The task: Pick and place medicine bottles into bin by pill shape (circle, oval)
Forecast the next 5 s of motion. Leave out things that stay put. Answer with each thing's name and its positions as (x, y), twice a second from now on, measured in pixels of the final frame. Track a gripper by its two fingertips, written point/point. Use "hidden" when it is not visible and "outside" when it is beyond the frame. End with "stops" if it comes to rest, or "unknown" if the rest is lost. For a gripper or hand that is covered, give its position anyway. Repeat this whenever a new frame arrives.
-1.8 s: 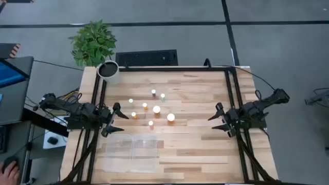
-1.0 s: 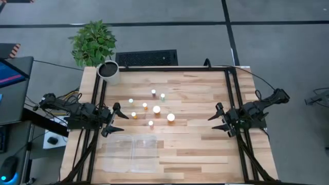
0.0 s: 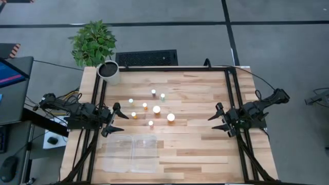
left gripper: (129, 119)/(124, 130) (129, 118)/(125, 129) (129, 112)/(125, 121) (127, 101)/(126, 110) (125, 95)/(129, 105) (127, 96)/(130, 105) (129, 97)/(131, 105) (130, 98)/(132, 105) (131, 99)/(133, 105) (131, 100)/(133, 104) (135, 94)/(137, 99)
right gripper: (208, 120)/(211, 128) (209, 119)/(213, 127) (209, 117)/(213, 125) (209, 116)/(213, 123) stops

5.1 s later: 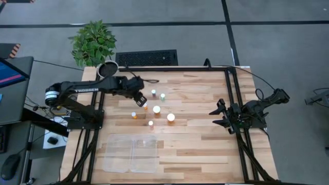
left gripper: (136, 93)/(138, 98) (129, 113)/(129, 117) (123, 133)/(120, 136) (117, 145)/(113, 148) (115, 146)/(111, 149) (118, 144)/(114, 148) (121, 143)/(118, 146) (125, 142)/(121, 146) (127, 142)/(123, 145) stops

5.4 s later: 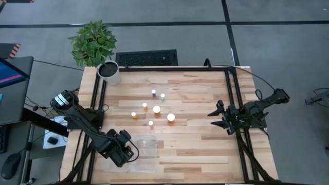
left gripper: (127, 141)/(124, 145) (128, 140)/(122, 146) (125, 138)/(118, 145) (128, 125)/(123, 133) (136, 108)/(133, 117) (142, 102)/(140, 111) (144, 100)/(143, 109) stops

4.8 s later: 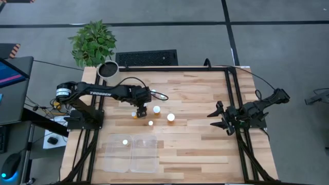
small orange pill bottle: (145, 106) hidden hidden hidden hidden hidden hidden (147, 144) hidden hidden hidden
left gripper: (145, 101)/(144, 110) (145, 102)/(144, 110) (145, 102)/(144, 110) (145, 103)/(144, 108) (145, 103)/(144, 108) (147, 105)/(146, 110) (148, 120)/(146, 125) (147, 142)/(144, 146) (148, 145)/(145, 150) (150, 144)/(147, 148) (151, 143)/(149, 147)

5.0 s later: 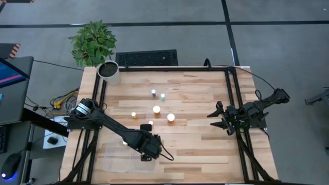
left gripper: (151, 143)/(149, 147) (152, 143)/(149, 147) (152, 142)/(149, 148) (152, 141)/(149, 148) (153, 140)/(149, 148) (151, 133)/(147, 141) (151, 121)/(148, 129) (151, 121)/(148, 129) (152, 121)/(148, 129) stops

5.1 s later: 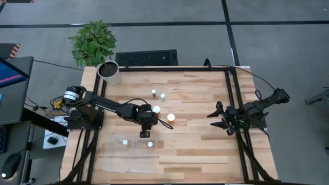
left gripper: (152, 122)/(150, 127) (155, 121)/(153, 125) (156, 131)/(154, 135) (148, 144)/(145, 148) (124, 157)/(120, 160) (108, 161)/(103, 163) (111, 155)/(107, 157) (115, 150)/(111, 153) (116, 148)/(112, 151) (116, 146)/(112, 149) (116, 144)/(112, 147)

